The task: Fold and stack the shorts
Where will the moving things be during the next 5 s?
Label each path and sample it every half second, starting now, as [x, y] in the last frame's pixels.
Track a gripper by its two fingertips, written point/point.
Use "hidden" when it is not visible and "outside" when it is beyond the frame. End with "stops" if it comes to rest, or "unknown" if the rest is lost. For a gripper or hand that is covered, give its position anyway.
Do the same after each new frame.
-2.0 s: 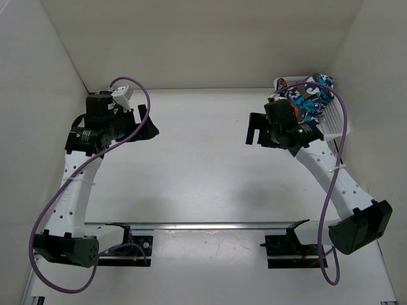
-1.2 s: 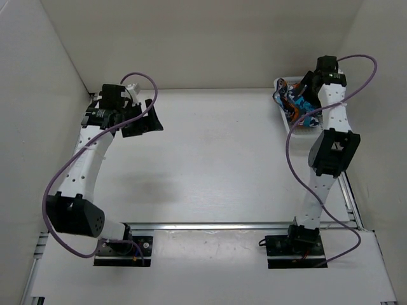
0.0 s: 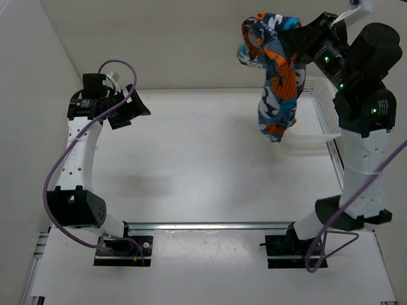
patterned blue and orange shorts: [275, 75] [205, 159] [205, 157] [205, 157] [201, 142] [190, 128] [199, 160] [205, 173] [202, 166] [182, 132] [182, 132]
robot's left gripper: [132, 122]/[150, 112] [119, 126]/[136, 114] [152, 149]/[170, 140] [159, 146]/[167, 141] [160, 130]/[160, 130] [142, 85]/[144, 84] [129, 136]/[146, 127] [162, 188]/[179, 180] [167, 161]/[167, 161] [142, 129]/[159, 120] [121, 170]/[135, 156]
robot's right gripper: [278, 32]/[278, 32] [199, 155]/[217, 153] [225, 164]/[244, 167] [202, 186]/[217, 183] [226, 144]/[226, 144] [247, 103]/[249, 103] [249, 146]/[262, 147] [252, 167]/[267, 171] [250, 161]/[266, 166] [244, 165]/[246, 166] [231, 168]/[237, 170]

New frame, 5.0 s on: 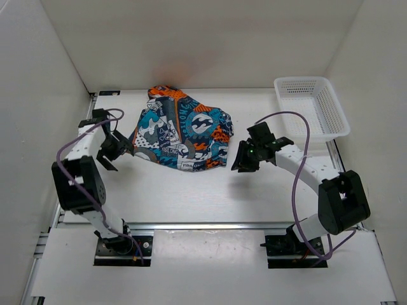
patterned blue and orange shorts: [182, 132] [182, 132] [182, 132] [181, 128] [191, 111] [200, 144] [202, 147] [202, 147] [203, 147] [205, 139] [216, 121]
robot's left gripper: [118, 169]/[132, 155] [127, 155]/[137, 143] [135, 145]/[135, 145] [134, 141]/[134, 141] [133, 114]/[133, 114] [140, 169]/[150, 160] [146, 187]/[156, 178] [156, 179]/[156, 179] [157, 178]/[157, 178] [156, 155]/[156, 155] [127, 88]/[127, 88]
robot's right gripper: [232, 168]/[238, 170] [230, 167]/[237, 170] [218, 164]/[227, 170] [220, 155]/[220, 155] [239, 112]/[239, 112] [252, 178]/[252, 178] [252, 177]/[252, 177] [249, 184]/[261, 191] [247, 179]/[254, 183] [253, 163]/[253, 163] [277, 111]/[277, 111]

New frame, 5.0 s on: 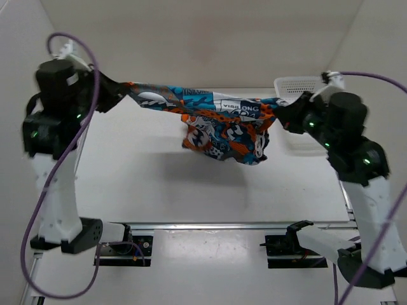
patterned blue and orange shorts: [216, 121] [199, 152] [197, 161] [198, 144] [191, 129] [185, 91] [190, 126] [189, 146] [190, 142] [191, 142] [206, 154]
robot's left gripper: [127, 88]/[127, 88] [88, 100]/[88, 100] [130, 81]/[130, 81] [136, 94]/[136, 94] [127, 78]/[127, 78] [79, 70]/[79, 70] [75, 69]/[75, 69] [120, 67]/[120, 67] [131, 93]/[131, 93] [130, 91]/[130, 91] [165, 142]/[165, 142]
robot's right gripper: [278, 111]/[278, 111] [310, 119]/[310, 119] [255, 114]/[255, 114] [233, 106]/[233, 106] [236, 95]/[236, 95] [277, 76]/[277, 76] [294, 89]/[294, 89] [248, 93]/[248, 93] [230, 102]/[230, 102] [230, 106]/[230, 106] [260, 122]/[260, 122]

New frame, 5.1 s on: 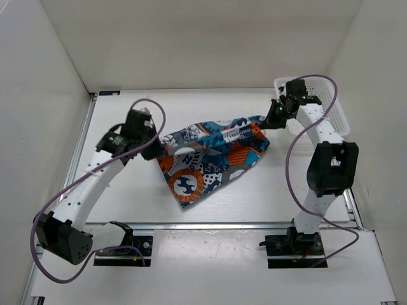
patterned blue and orange shorts: [210, 156] [219, 167] [219, 167] [215, 166] [204, 162] [200, 160] [200, 159] [200, 159] [202, 159] [202, 159] [198, 161]
robot's left gripper: [167, 152]/[167, 152] [175, 192]/[190, 187] [169, 204]/[189, 196] [186, 206]/[187, 206] [150, 183]/[167, 175] [147, 181]/[161, 176] [156, 177]/[156, 177] [151, 154]/[151, 154] [156, 189]/[160, 187] [153, 167]/[162, 163] [158, 184]/[161, 183]
robot's right gripper: [262, 128]/[262, 128] [267, 141]/[278, 146] [265, 134]/[279, 141] [264, 148]/[278, 154] [255, 159]/[268, 165] [251, 163]/[263, 169] [254, 156]/[254, 156] [255, 141]/[255, 141] [259, 152]/[264, 154] [259, 152]/[272, 157] [257, 173]/[257, 173]

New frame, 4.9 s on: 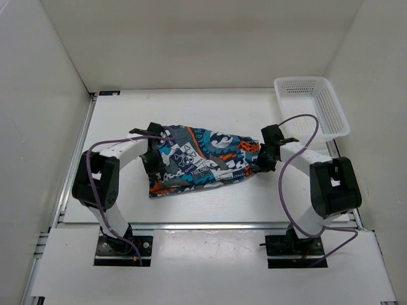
patterned blue and orange shorts: [198, 160] [198, 166] [198, 166] [198, 164] [199, 163] [217, 161] [219, 159] [209, 160] [206, 162] stops
robot's left gripper: [158, 180]/[162, 179] [156, 178]/[160, 176] [156, 166]/[160, 165] [154, 167]/[158, 165] [151, 168]/[155, 166] [159, 167]/[159, 167] [174, 161]/[174, 161] [178, 161]/[178, 161] [178, 160]/[178, 160] [166, 151]/[169, 149] [187, 150]/[187, 150]
robot's right gripper: [257, 171]/[257, 171] [259, 166]/[277, 175] [252, 174]/[264, 183] [253, 171]/[256, 174] [254, 170]/[255, 171] [273, 156]/[274, 157] [272, 141]/[274, 141] [210, 139]/[211, 139] [194, 153]/[195, 152] [185, 158]/[200, 149] [224, 165]/[224, 165]

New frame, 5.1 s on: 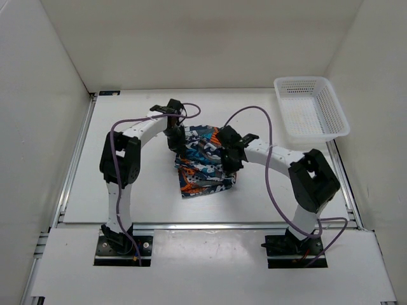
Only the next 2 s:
robot's left gripper: [186, 156]/[186, 156] [184, 158]/[184, 158] [189, 149]/[189, 149] [171, 136]/[186, 133] unknown
robot's right gripper: [226, 173]/[226, 173] [225, 159]/[225, 159] [220, 141]/[220, 141] [227, 121]/[248, 124] unknown

